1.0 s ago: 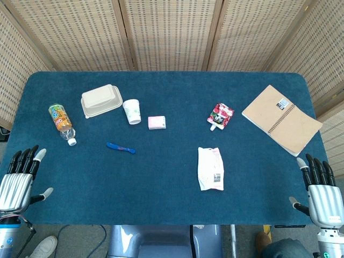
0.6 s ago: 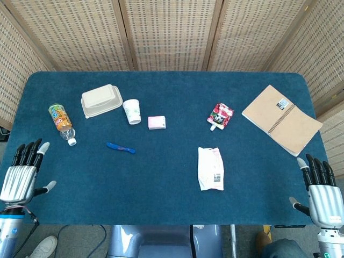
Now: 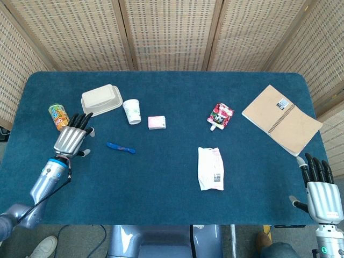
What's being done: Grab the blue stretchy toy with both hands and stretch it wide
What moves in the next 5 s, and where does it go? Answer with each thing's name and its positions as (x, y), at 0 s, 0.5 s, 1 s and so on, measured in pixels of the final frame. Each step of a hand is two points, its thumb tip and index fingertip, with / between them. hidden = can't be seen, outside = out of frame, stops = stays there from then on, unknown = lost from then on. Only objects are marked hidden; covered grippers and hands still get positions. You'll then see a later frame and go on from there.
blue stretchy toy: (120, 148) (120, 148) (120, 148) (120, 148) (121, 148) (121, 149) (121, 147) (130, 145) (165, 152) (191, 159) (199, 161)
left robot hand: (89, 150)/(93, 135) (104, 149)/(109, 139) (109, 150)/(113, 142) (111, 150)/(115, 143) (112, 149)/(115, 144) (112, 149)/(114, 145) (112, 148)/(114, 143) (121, 147)/(123, 141) (156, 154)/(159, 149) (183, 161)/(186, 156) (191, 164)/(194, 158)
right robot hand: (291, 197)/(298, 158) (290, 196)/(297, 157) (291, 196)/(299, 156) (292, 195)/(300, 156) (292, 195)/(300, 156) (292, 196)/(300, 156) (292, 196)/(300, 156) (288, 195)/(296, 156) (261, 184)/(262, 149) (228, 176)/(224, 152) (210, 173)/(207, 156)

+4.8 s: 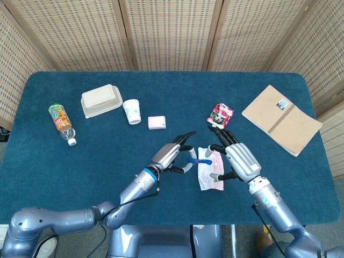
blue stretchy toy: (199, 161) (199, 162) (199, 162) (199, 162) (199, 163) (199, 162) (196, 155) (187, 144) (177, 136) (171, 135) (52, 114)
left robot hand: (191, 163)/(194, 158) (191, 164)/(194, 158) (190, 164)/(194, 159) (191, 164)/(194, 159) (191, 164)/(194, 160) (190, 164)/(194, 159) (179, 154)/(181, 149) (140, 135)/(143, 130) (90, 120)/(93, 116) (41, 112)/(44, 109) (12, 108)/(15, 104)
right robot hand: (211, 175)/(207, 155) (209, 170)/(207, 156) (209, 168)/(207, 159) (208, 167)/(207, 160) (207, 166)/(207, 161) (208, 166)/(207, 160) (215, 163)/(213, 158) (238, 158)/(236, 153) (269, 156)/(267, 152) (306, 161)/(305, 156) outside

